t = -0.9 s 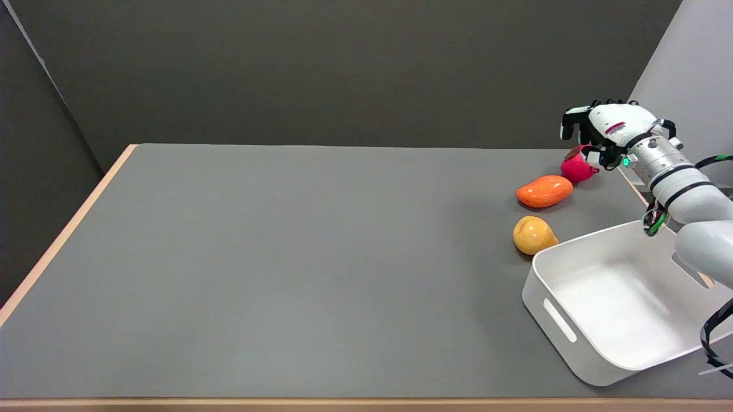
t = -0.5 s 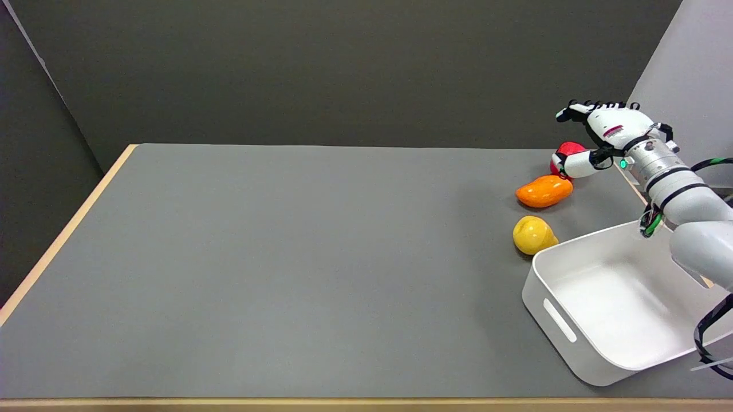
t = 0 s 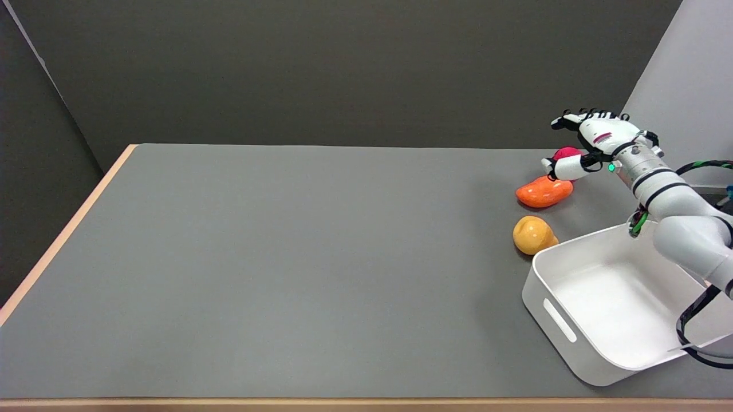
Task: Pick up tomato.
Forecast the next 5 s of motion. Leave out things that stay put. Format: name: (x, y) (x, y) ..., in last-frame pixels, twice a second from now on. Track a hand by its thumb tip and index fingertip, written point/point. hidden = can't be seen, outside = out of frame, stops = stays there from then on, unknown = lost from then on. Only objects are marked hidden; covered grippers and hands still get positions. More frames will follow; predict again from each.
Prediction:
orange oblong fruit: (545, 191) (545, 191) (545, 191) (545, 191) (545, 191) (545, 191) (545, 191) (545, 191) (546, 194) (553, 205) (558, 214)
white five-fingered robot hand: (544, 162)/(552, 126) (537, 165)/(544, 133) (534, 170)/(542, 139) (536, 168)/(546, 139) (539, 161)/(552, 136) (542, 161)/(554, 136) (546, 163)/(559, 139) (549, 165)/(564, 143) (547, 168)/(560, 145) (550, 181)/(557, 154) (552, 187)/(555, 157)

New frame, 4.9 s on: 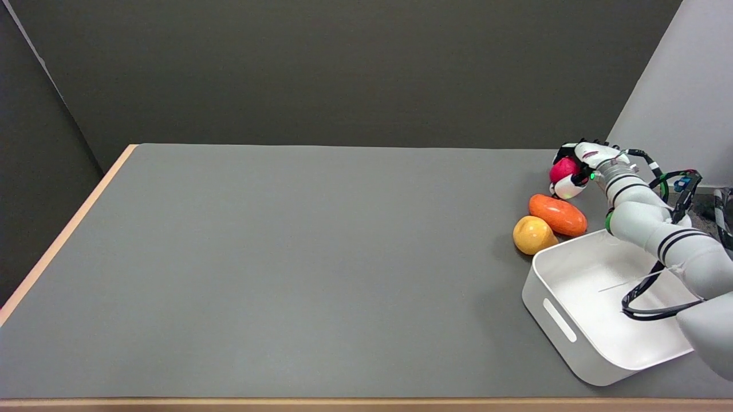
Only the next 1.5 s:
red round fruit (tomato): (567, 174) (565, 154) (563, 133) (561, 117)
white five-fingered robot hand: (553, 191)/(554, 161) (547, 173)/(556, 139) (541, 154)/(558, 117) (536, 140)/(559, 100)

